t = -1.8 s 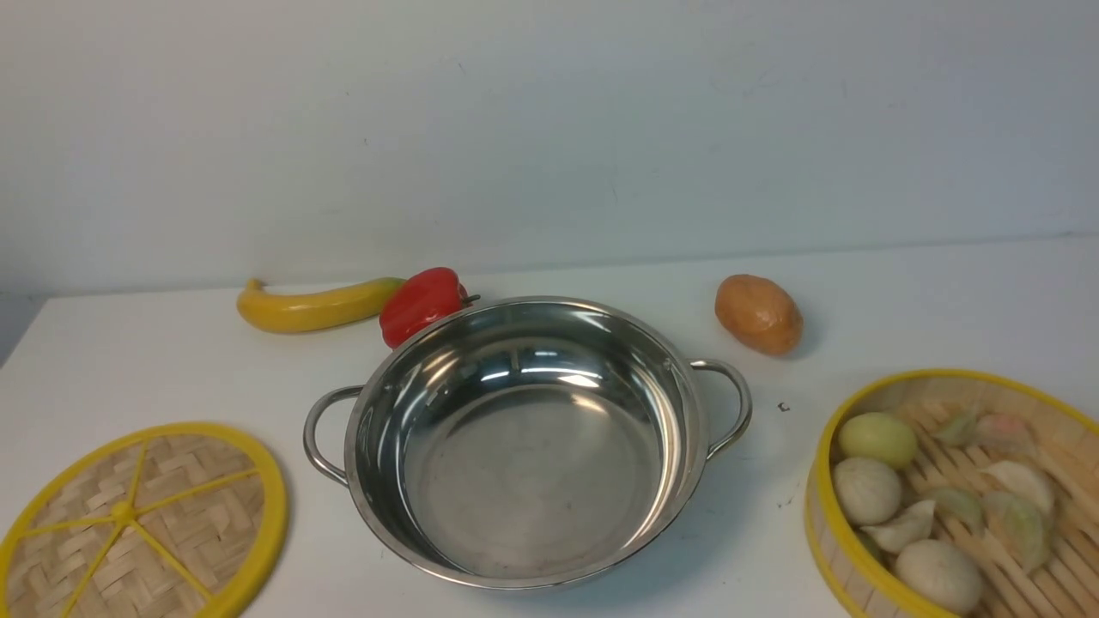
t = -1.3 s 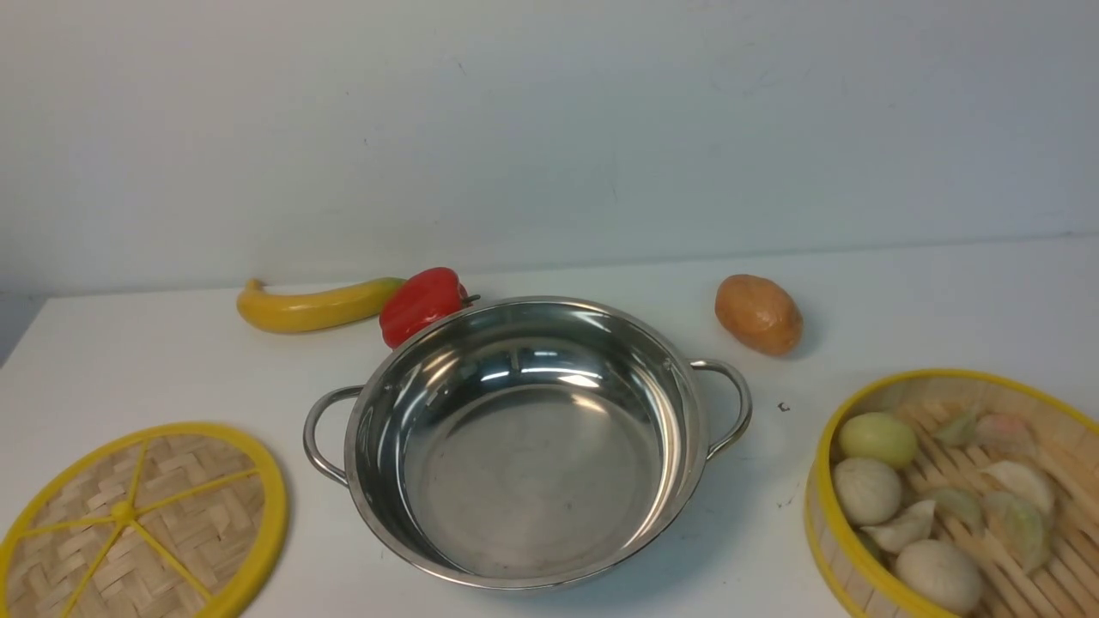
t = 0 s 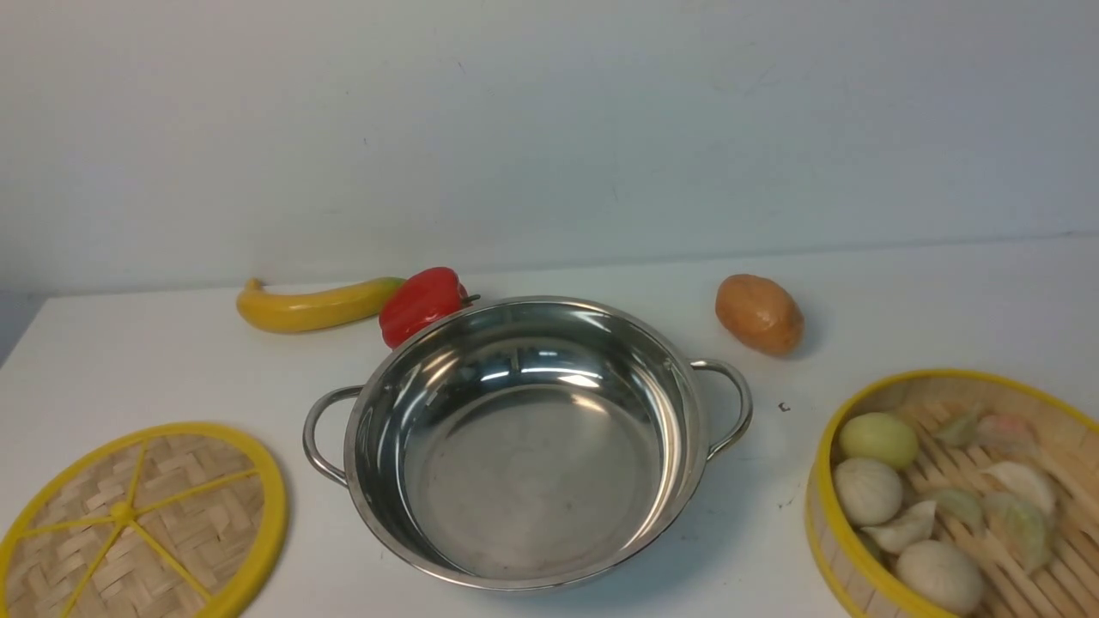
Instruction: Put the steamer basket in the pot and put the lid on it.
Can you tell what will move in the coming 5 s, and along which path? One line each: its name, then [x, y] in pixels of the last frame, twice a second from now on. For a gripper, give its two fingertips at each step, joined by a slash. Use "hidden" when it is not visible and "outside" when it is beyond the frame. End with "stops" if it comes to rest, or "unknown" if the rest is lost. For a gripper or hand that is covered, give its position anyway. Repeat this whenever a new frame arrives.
yellow-rimmed bamboo steamer basket with dumplings: [986, 515] [986, 515] [986, 515] [986, 515] [986, 515] [987, 515] [999, 489] [939, 382] [792, 337] [636, 323] [557, 363]
robot's right gripper: outside outside outside outside outside outside outside [1083, 372]/[1091, 371] [920, 277]/[927, 275] [748, 273]/[754, 271] [665, 300]/[671, 297]

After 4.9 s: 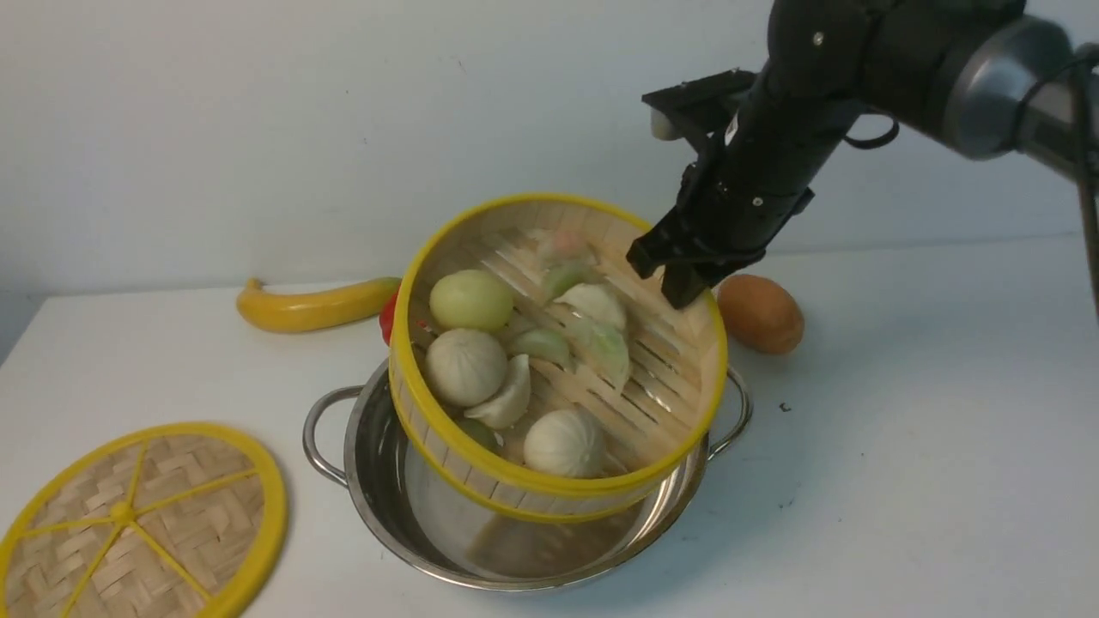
yellow-rimmed bamboo steamer basket with dumplings: [558, 357] [554, 387] [549, 417] [548, 410] [536, 414] [543, 422] [536, 435] [534, 439] stops
robot's right gripper: [675, 298]/[681, 295] [657, 329]/[663, 326] [651, 356]/[657, 353] [646, 344]/[652, 342] [632, 343]/[638, 340] [636, 351]/[643, 347] [612, 358]/[646, 338] [596, 339]/[625, 321] [616, 329]/[630, 320] [613, 342]/[628, 333] [618, 346]/[627, 341]

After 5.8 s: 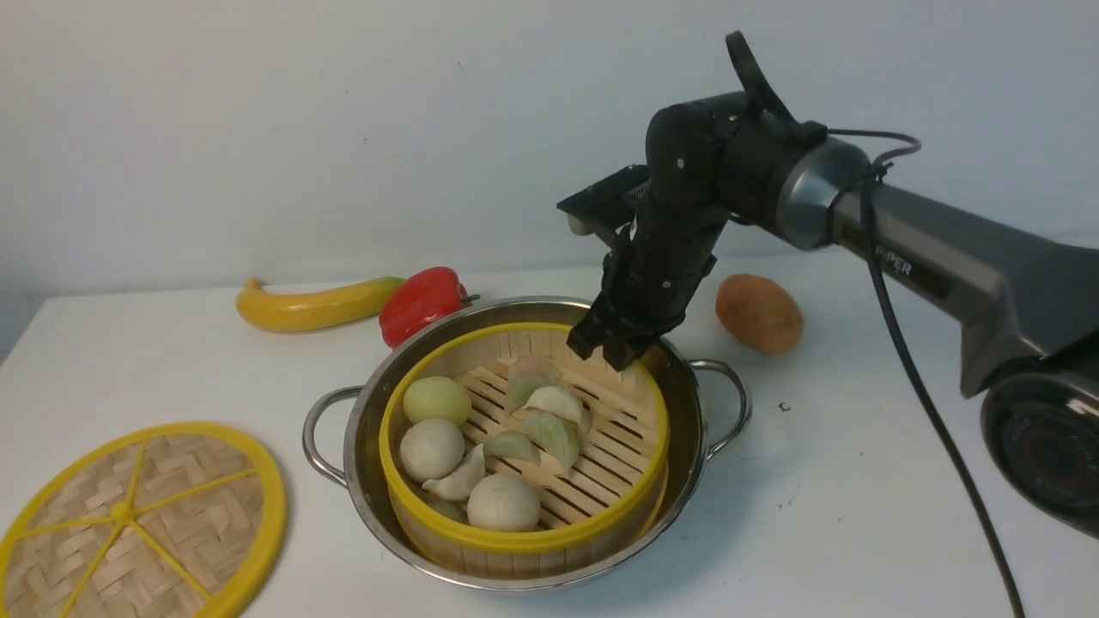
yellow-rimmed bamboo steamer basket with dumplings: [524, 448] [528, 444] [529, 443] [529, 443] [529, 443] [530, 441] [534, 436] [537, 431] stops
robot's right gripper: [612, 367]/[619, 362] [614, 349]/[621, 344] [614, 347]/[621, 343] [610, 348]/[620, 342] [610, 348]/[620, 342] [606, 348]/[613, 343] [597, 356]/[604, 350] [606, 351]/[613, 346] [623, 342]/[630, 337] [592, 319]/[629, 296] [639, 131]/[677, 111]

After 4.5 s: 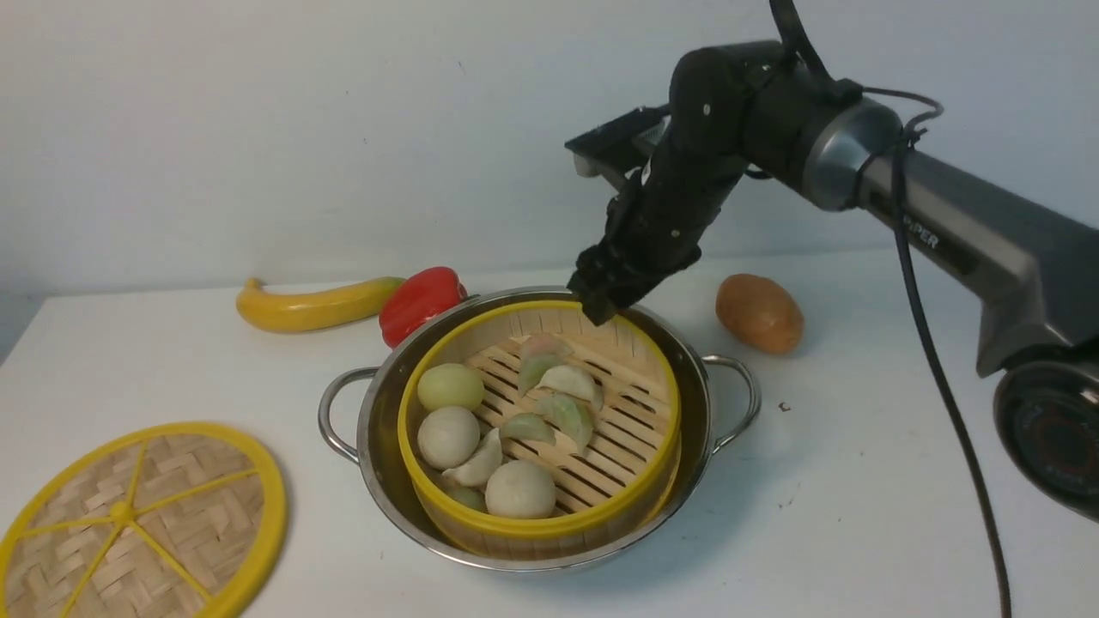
robot's right gripper: [592, 319]/[629, 296] [639, 131]/[677, 111] outside outside outside outside outside outside outside outside outside

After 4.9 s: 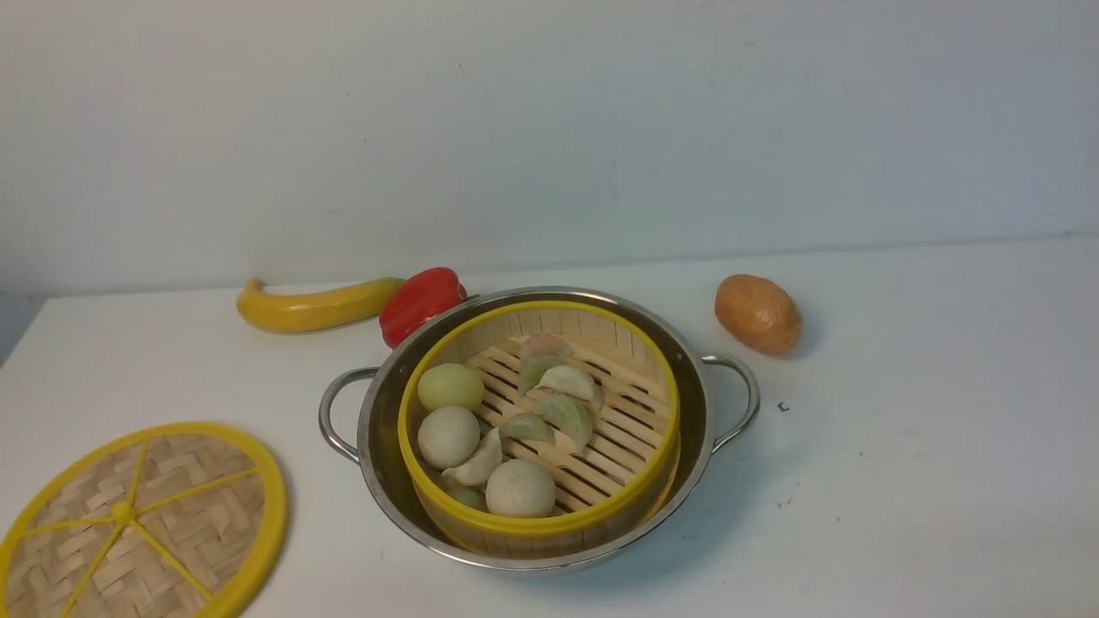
robot's left gripper: outside outside outside outside [79, 612]/[104, 601] [51, 570]/[83, 567] outside/[4, 553] outside/[36, 502] outside/[10, 482] [62, 480]/[107, 469] [78, 496]/[122, 485]

